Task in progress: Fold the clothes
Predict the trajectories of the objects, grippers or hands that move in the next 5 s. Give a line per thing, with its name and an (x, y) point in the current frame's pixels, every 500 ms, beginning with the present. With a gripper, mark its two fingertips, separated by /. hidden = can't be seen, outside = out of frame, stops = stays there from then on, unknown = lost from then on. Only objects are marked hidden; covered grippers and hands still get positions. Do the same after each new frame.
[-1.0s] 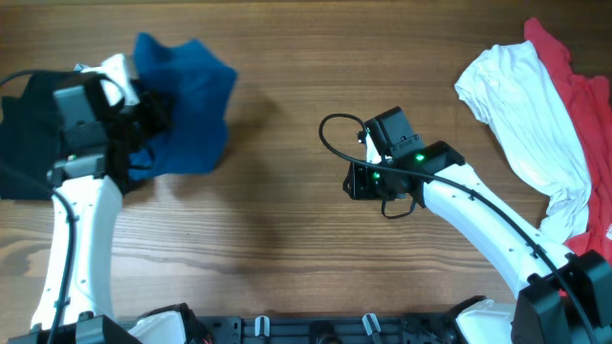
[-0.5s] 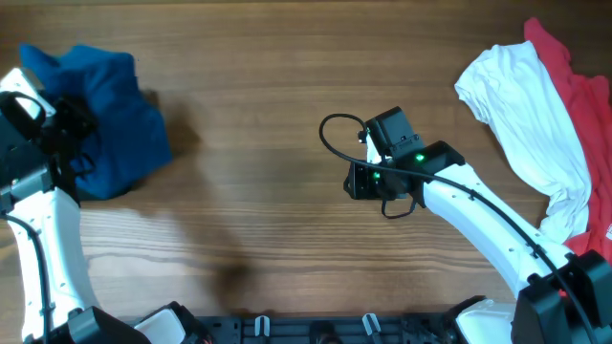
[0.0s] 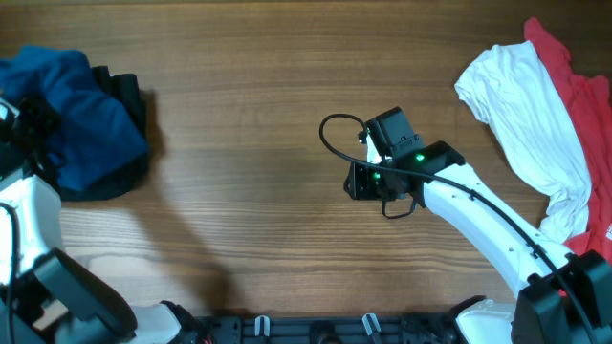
robot's left gripper: (20, 101)/(30, 92) outside/(8, 106) (142, 105)/(178, 86) (219, 168)/(258, 158) (205, 172)/(253, 168) (173, 183)/(231, 188) stops
robot's right gripper: (346, 187)/(361, 187) (346, 190)/(365, 191) (329, 178)/(370, 178) (336, 157)/(379, 157) (382, 162)/(433, 167) (406, 189)/(459, 193) (408, 187)/(461, 192) (429, 180)/(482, 193) (440, 161)/(491, 166) (429, 183)/(481, 176) (414, 188)/(465, 177)

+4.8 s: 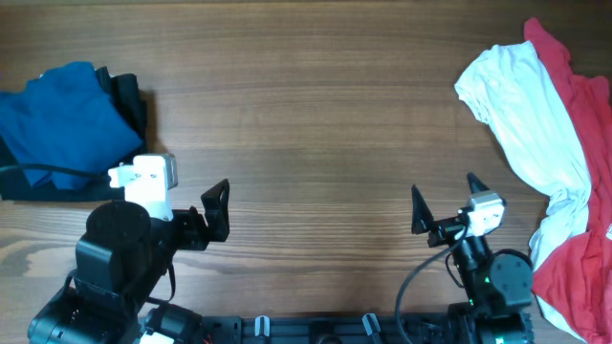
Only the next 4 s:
robot's left gripper: (171, 184)/(229, 187) (171, 184)/(229, 187) (171, 184)/(229, 187) (171, 184)/(229, 187) (146, 213)/(201, 206) (164, 192)/(212, 188) (168, 185)/(215, 184) stops

